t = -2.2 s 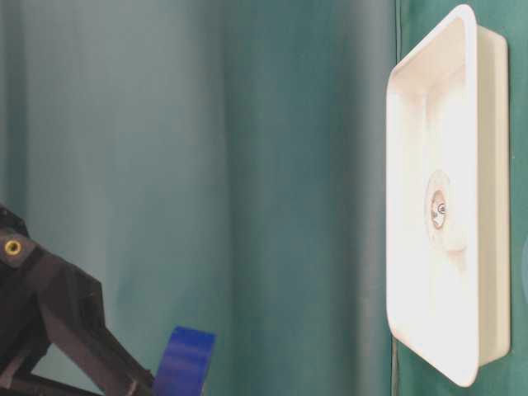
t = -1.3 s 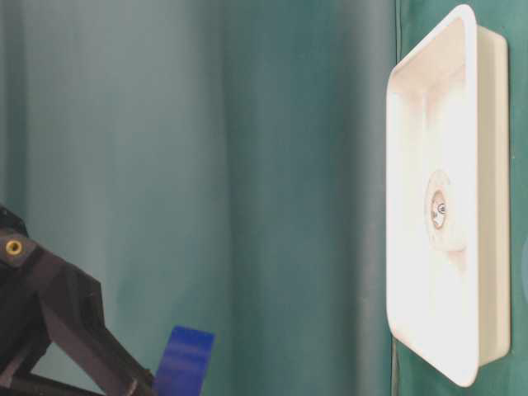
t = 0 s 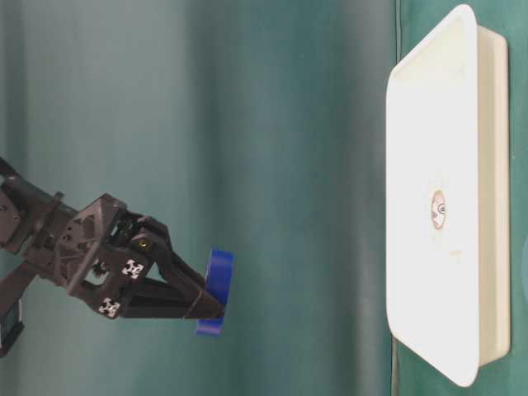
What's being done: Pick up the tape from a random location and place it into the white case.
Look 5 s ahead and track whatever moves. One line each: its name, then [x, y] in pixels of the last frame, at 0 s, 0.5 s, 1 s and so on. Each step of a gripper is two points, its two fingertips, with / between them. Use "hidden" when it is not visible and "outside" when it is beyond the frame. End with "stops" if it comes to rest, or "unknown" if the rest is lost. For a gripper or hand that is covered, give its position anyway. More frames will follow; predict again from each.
blue tape roll: [214, 292] [220, 234] [225, 176] [229, 130] [229, 131] [229, 131] [229, 131] [262, 130] [346, 129] [422, 118] [440, 116]
right gripper: [223, 314]/[221, 307] [228, 252]/[227, 246] [233, 191]/[233, 186] [237, 143]/[237, 138] [237, 144]/[237, 139] [237, 144]/[237, 139] [237, 144]/[237, 139] [271, 142]/[271, 137] [360, 139]/[361, 134] [442, 130]/[441, 125] [460, 128]/[459, 123]

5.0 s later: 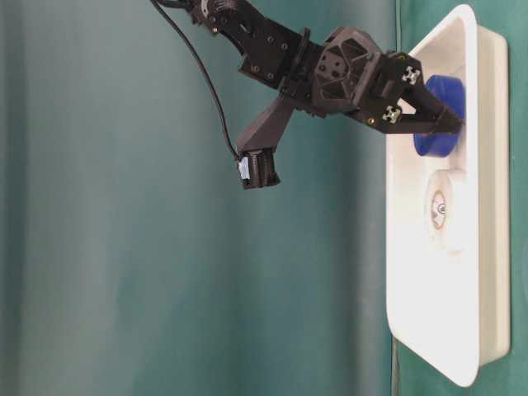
blue tape roll: [440, 116] [448, 116] [452, 116] stops
right gripper: [460, 128]/[459, 123] [448, 128]/[447, 122] [368, 131]/[371, 126] [280, 119]/[285, 113] [277, 139]/[286, 131] [256, 127]/[275, 113] [214, 63]/[227, 42] outside outside outside outside

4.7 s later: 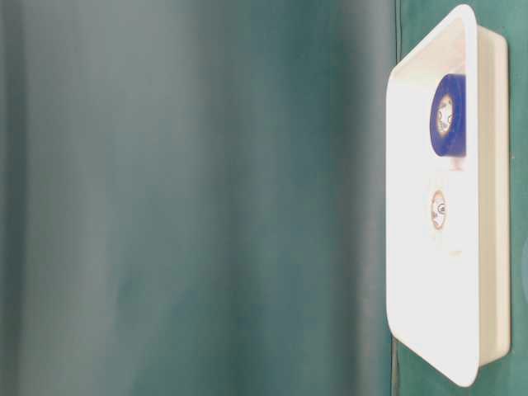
left gripper: outside outside [245, 373]/[233, 365] [261, 314]/[249, 304] [280, 239]/[268, 226] [364, 281]/[356, 266] [364, 280]/[357, 265] [364, 279]/[356, 264] [382, 271]/[374, 256] [485, 270]/[477, 256] outside

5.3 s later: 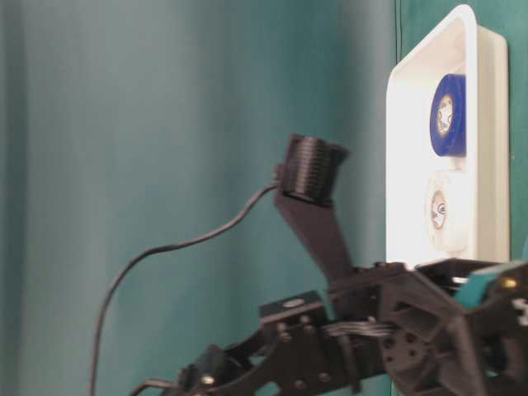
teal tape roll: hidden hidden hidden hidden [500, 285] [394, 283] [258, 289] [201, 296] [201, 296] [204, 292] [207, 288]
left gripper: outside outside outside outside [515, 290]/[513, 280] [428, 288]/[422, 278] [277, 294]/[272, 284] [212, 301]/[207, 289] [213, 301]/[208, 289] [215, 293]/[210, 282] [217, 285]/[212, 276]

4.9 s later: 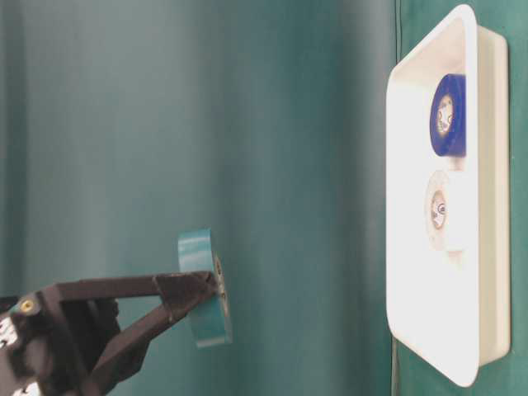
teal tape roll: [205, 288] [213, 289] [218, 299] [225, 293] [232, 285] [235, 282] [251, 283] [304, 286] [382, 293] [434, 294] [451, 292]
left gripper: [216, 286]/[211, 277] [222, 277]/[219, 272] [227, 284]/[224, 279] [234, 278]/[231, 273] [242, 268]/[238, 263] [245, 266]/[241, 261] [261, 268]/[257, 263] [316, 271]/[313, 266] [400, 277]/[395, 273] [450, 279]/[444, 274] [450, 271]/[443, 265]

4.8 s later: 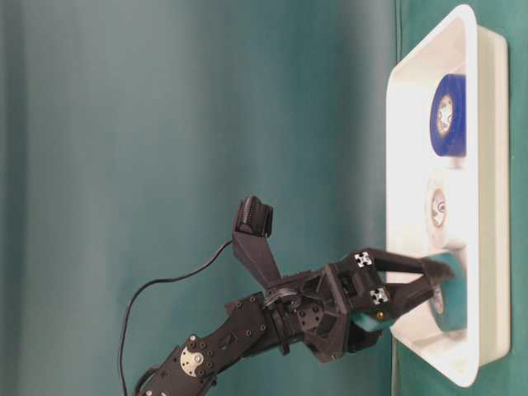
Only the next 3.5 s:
left gripper: [453, 273]/[445, 268] [446, 267]/[441, 262] [379, 260]/[372, 253] [311, 253]/[304, 244] [257, 250]/[249, 239] [246, 274]/[239, 262] [211, 328]/[204, 317] outside

